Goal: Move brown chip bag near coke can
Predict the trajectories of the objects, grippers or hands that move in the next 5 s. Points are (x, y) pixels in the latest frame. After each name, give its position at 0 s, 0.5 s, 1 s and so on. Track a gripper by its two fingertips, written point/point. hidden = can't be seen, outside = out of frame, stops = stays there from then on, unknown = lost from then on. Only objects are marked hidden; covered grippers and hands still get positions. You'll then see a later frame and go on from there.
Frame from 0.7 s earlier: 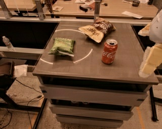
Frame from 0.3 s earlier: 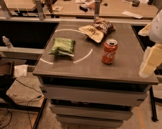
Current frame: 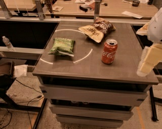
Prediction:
robot gripper with yellow fingers: (141, 74)/(137, 33) (137, 69)/(136, 31) (136, 63)/(136, 29) (136, 56)/(135, 26) (134, 53)/(133, 24) (132, 50)/(130, 22) (128, 49)/(128, 20) (125, 48)/(126, 19) (121, 48)/(120, 19) (116, 47)/(113, 18) (113, 45)/(107, 16)

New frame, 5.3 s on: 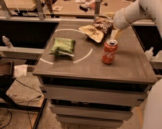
brown chip bag: (98, 29) (98, 29) (98, 29) (97, 29) (96, 27) (96, 26) (96, 26) (97, 26) (99, 26) (102, 27) (107, 27)
robot gripper with yellow fingers: (110, 44)/(103, 15) (108, 44)/(98, 15) (104, 42)/(94, 16) (100, 41)/(90, 18) (95, 36)/(90, 23) (93, 32)/(91, 26) (93, 30)/(92, 27) (97, 27)/(95, 25) (103, 25)/(102, 24) (109, 25)/(107, 23) (115, 24)/(113, 22)

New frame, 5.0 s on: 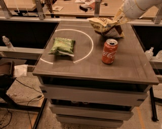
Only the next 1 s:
brown chip bag: (107, 27) (111, 29) (113, 30)
robot gripper with yellow fingers: (115, 24)/(113, 22) (119, 23)/(118, 21) (123, 22)/(120, 20)

